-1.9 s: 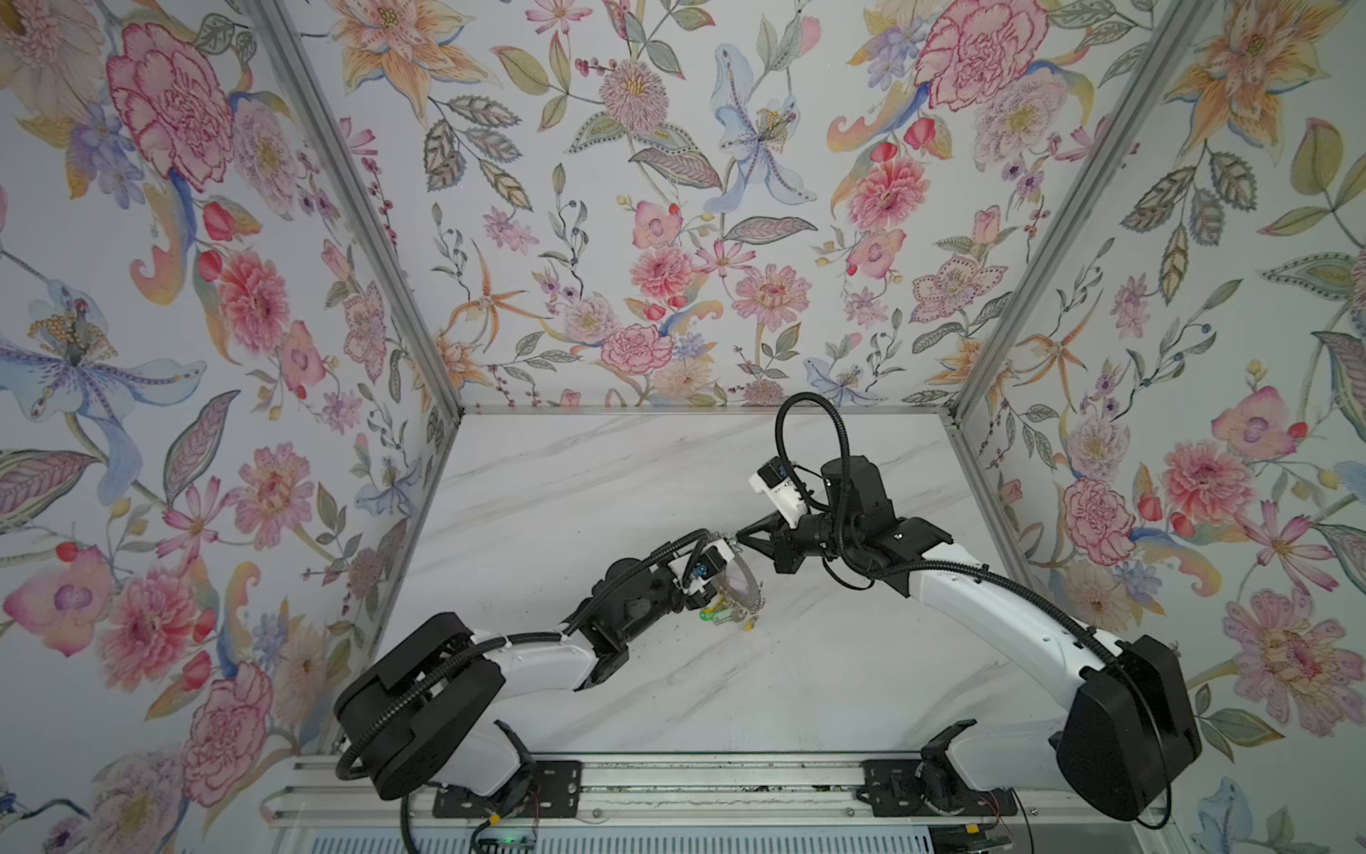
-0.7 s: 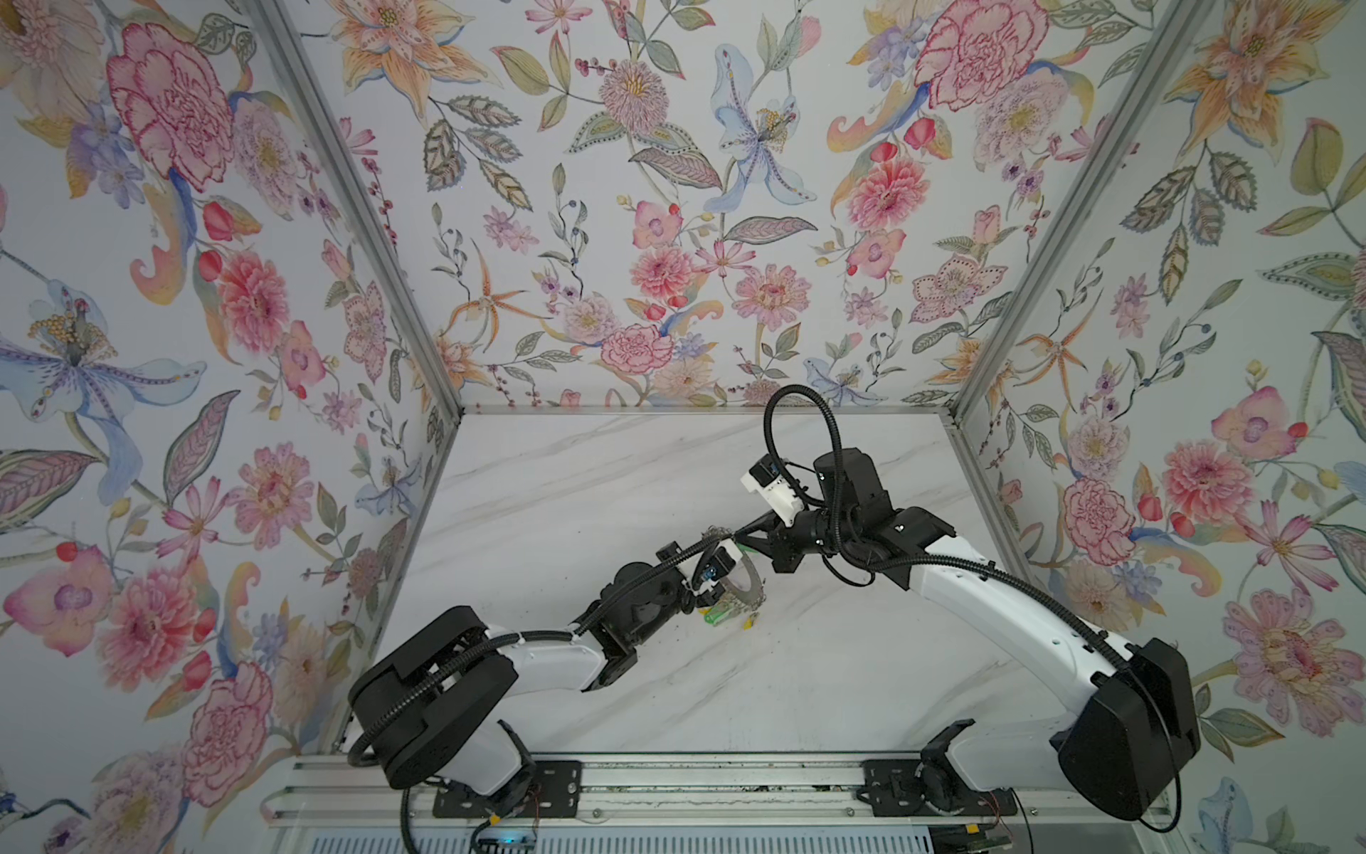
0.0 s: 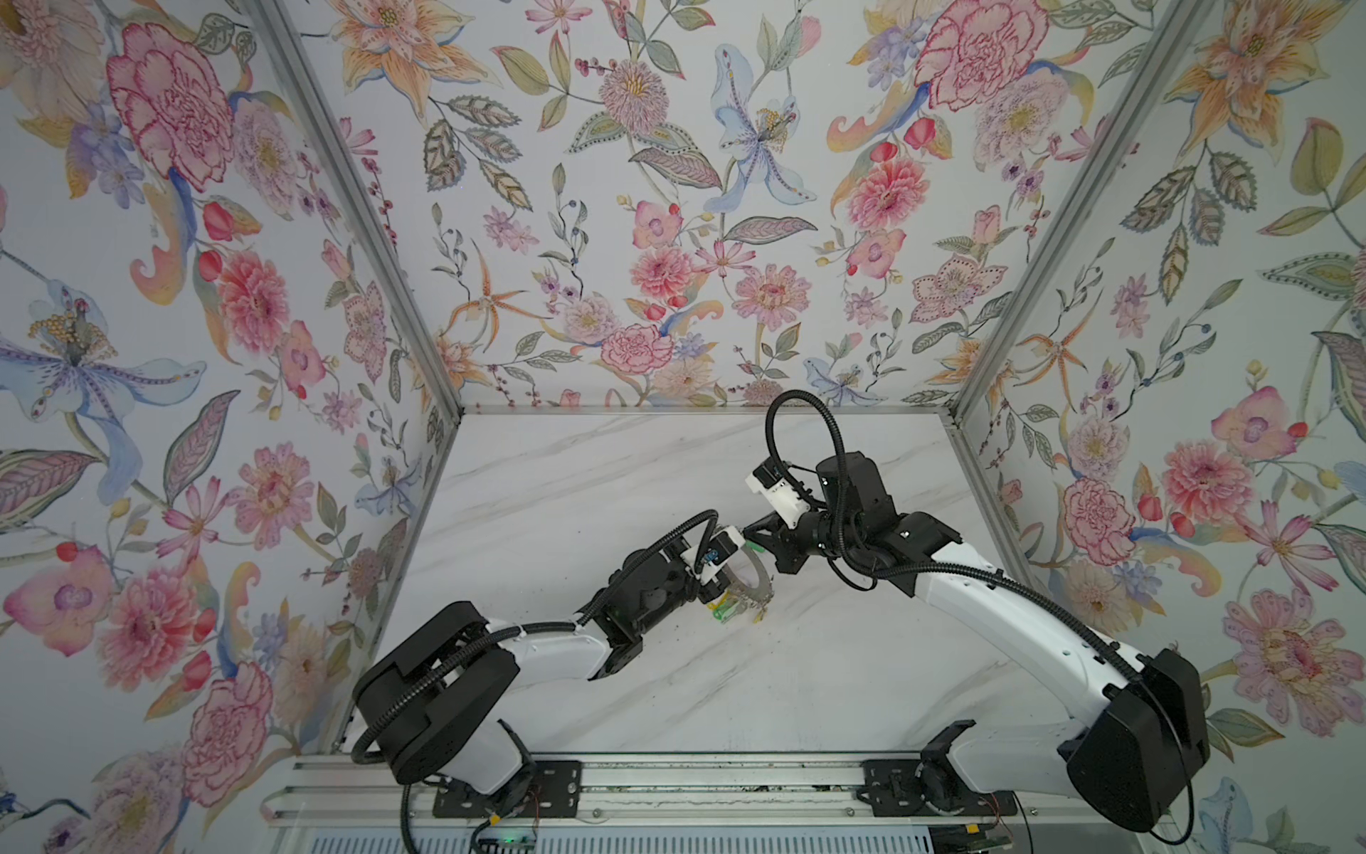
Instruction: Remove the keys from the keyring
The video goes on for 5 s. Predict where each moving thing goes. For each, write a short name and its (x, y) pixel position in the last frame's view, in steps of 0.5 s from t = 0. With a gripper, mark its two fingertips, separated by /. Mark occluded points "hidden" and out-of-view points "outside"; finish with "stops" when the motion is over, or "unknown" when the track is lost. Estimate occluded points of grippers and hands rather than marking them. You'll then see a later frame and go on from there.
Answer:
robot's left gripper: (736, 534)/(736, 534) (738, 531)/(738, 531) (739, 526)/(739, 526) (708, 525)/(708, 525) (713, 527)/(713, 527) (719, 530)/(719, 530) (727, 537)/(727, 537) stops

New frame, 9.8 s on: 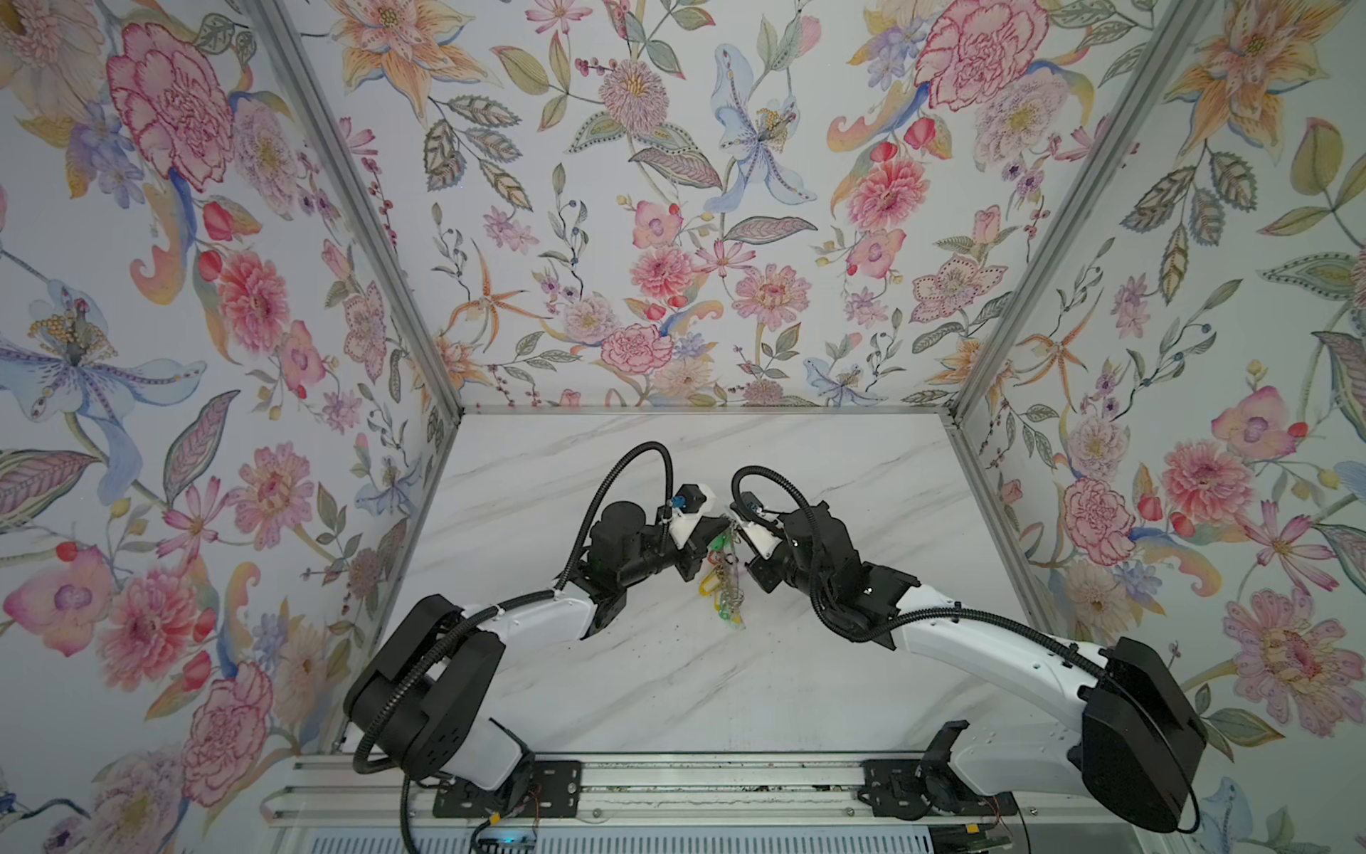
large metal keyring with coloured key tags: (721, 574) (717, 571) (719, 575) (714, 577) (712, 578) (713, 579) (711, 579) (691, 577) (701, 574) (714, 574) (729, 574)
robot's right gripper: (742, 531)/(743, 529) (739, 536)/(744, 530) (751, 523)/(759, 516) (719, 556)/(724, 550) (744, 533)/(751, 527) (726, 548)/(732, 543) (721, 545)/(729, 538) (710, 556)/(717, 549) (724, 545)/(724, 545) (743, 537)/(744, 536) (750, 527)/(750, 527)

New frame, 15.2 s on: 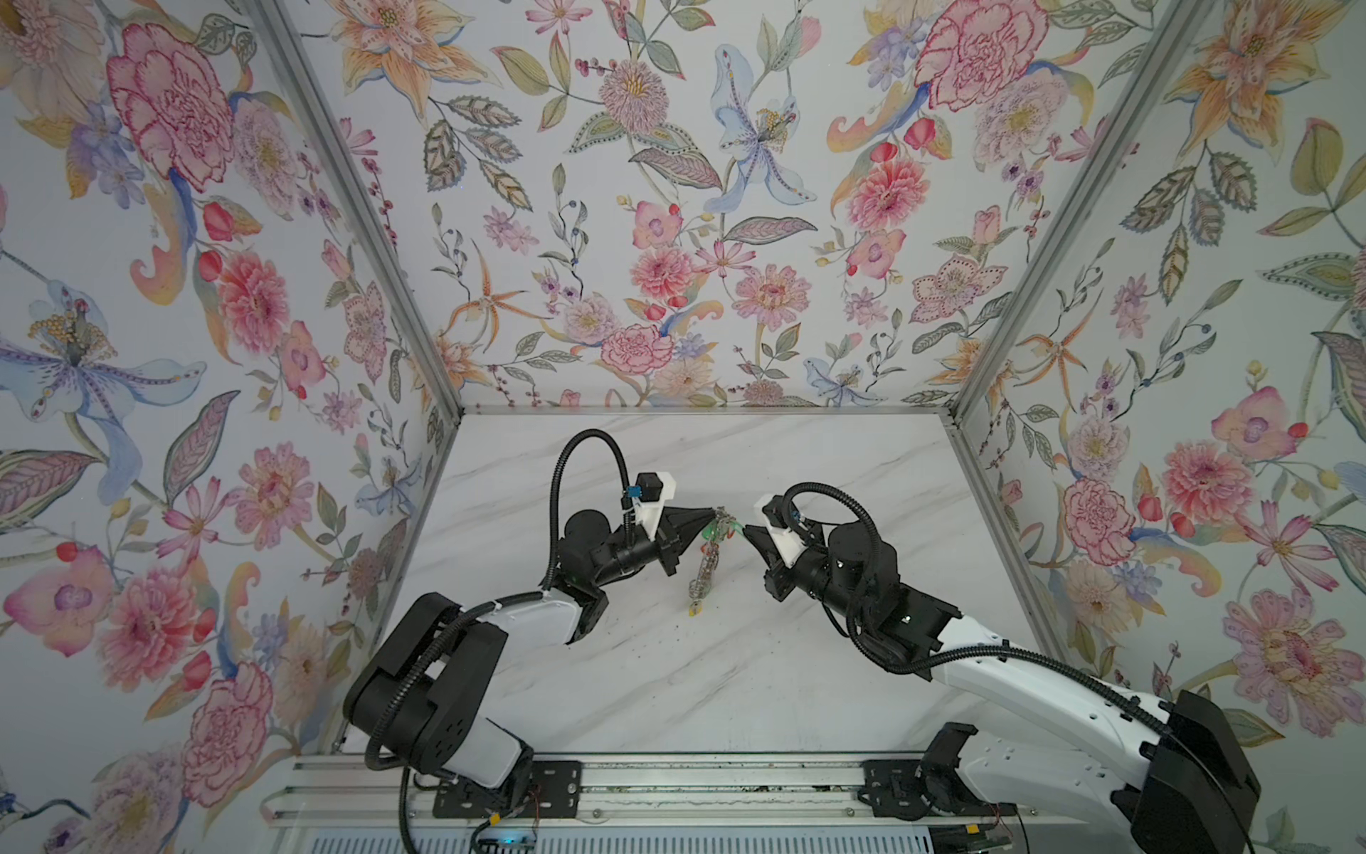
robot's left gripper: (711, 511)/(711, 511) (708, 507)/(708, 508) (698, 499)/(698, 499) (692, 485)/(692, 485) (701, 495)/(701, 495) (712, 497)/(712, 497) (716, 499)/(716, 499) (712, 495)/(718, 502) (706, 484)/(716, 497) (725, 512)/(730, 523) (728, 523)/(728, 523)
robot's right gripper: (746, 530)/(747, 530) (740, 529)/(741, 528) (730, 537)/(734, 533) (742, 517)/(751, 508) (729, 511)/(735, 504) (718, 505)/(723, 499) (718, 501)/(718, 500) (719, 507)/(719, 507) (725, 518)/(726, 517) stops

